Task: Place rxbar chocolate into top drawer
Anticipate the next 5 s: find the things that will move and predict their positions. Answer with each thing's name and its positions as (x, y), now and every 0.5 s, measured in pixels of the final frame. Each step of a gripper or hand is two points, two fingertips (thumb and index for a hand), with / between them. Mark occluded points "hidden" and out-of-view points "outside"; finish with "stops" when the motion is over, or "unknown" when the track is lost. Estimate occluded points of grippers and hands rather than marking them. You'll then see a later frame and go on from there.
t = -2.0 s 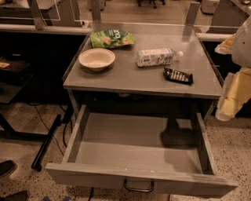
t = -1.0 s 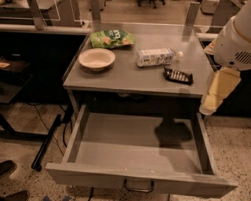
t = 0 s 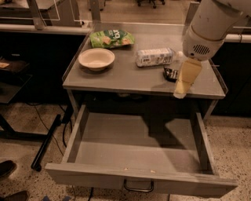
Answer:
robot gripper: (179, 96)/(184, 48) (178, 88)/(183, 51) (178, 81)/(181, 55) (176, 81)/(181, 55) (177, 84)/(181, 56) (179, 86)/(183, 59) (183, 88)/(187, 64) (184, 90)/(189, 68) (184, 88)/(187, 72) (184, 87)/(186, 77) (184, 87)/(186, 79)
human hand: outside outside outside outside (0, 156)/(5, 148) (1, 162)/(8, 153) (0, 167)/(4, 161) outside outside outside outside

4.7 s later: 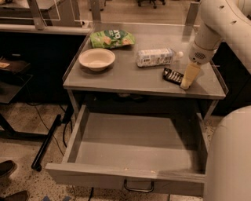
black rxbar chocolate bar: (177, 78) (177, 78) (181, 77) (186, 77) (191, 76) (196, 79) (201, 82) (204, 84) (204, 84) (208, 95) (214, 112)
robot gripper: (184, 87)/(186, 79) (184, 87)/(186, 79) (188, 86)/(190, 78) (195, 84)/(196, 76) (201, 82)/(202, 75) (206, 83)/(206, 77) (210, 84)/(210, 79) (214, 85)/(213, 81) (214, 85)/(213, 82) (221, 93)/(219, 89) (226, 105)/(224, 100)

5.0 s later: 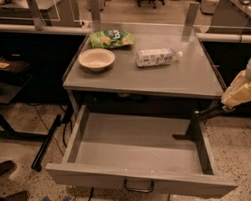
black rxbar chocolate bar: (214, 112) (209, 118) (204, 123) (191, 129) (191, 131) (179, 136) (168, 141) (159, 145) (155, 147) (150, 148) (144, 148)
robot gripper: (226, 105)/(224, 100) (221, 111)/(218, 106) (216, 116)/(213, 112) (203, 123)/(200, 118) (202, 125)/(200, 121) (190, 131)/(187, 126) (177, 136)/(175, 132) (167, 140)/(165, 136) (164, 143)/(162, 139) (158, 145)/(156, 141) (153, 145)/(151, 141)

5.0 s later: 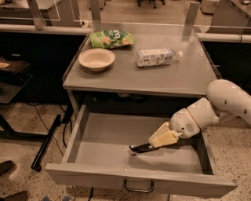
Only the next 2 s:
black rxbar chocolate bar: (144, 148) (142, 151) (139, 153) stops
robot gripper: (153, 145)/(151, 141) (151, 149)/(150, 145) (151, 152)/(148, 147) stops

